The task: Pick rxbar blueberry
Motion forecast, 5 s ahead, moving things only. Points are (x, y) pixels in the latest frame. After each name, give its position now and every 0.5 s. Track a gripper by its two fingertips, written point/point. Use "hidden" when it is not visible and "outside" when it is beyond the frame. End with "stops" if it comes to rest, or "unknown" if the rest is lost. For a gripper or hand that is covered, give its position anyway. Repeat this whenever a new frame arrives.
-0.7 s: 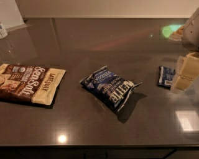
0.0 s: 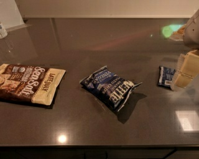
small blue snack bar: (167, 77) (167, 77) (167, 77) (167, 77) (167, 77) (167, 77) (167, 77) (165, 78) (165, 78) (166, 74) (166, 64)
robot gripper: (170, 38)/(173, 89) (172, 38)/(173, 83) (174, 39)/(173, 78) (174, 51)/(175, 88) (172, 59)/(173, 92) (170, 64)/(170, 96) (170, 65)/(167, 94) (167, 68)/(165, 87) (166, 69)/(165, 84) (167, 66)/(165, 81) (168, 56)/(165, 71)

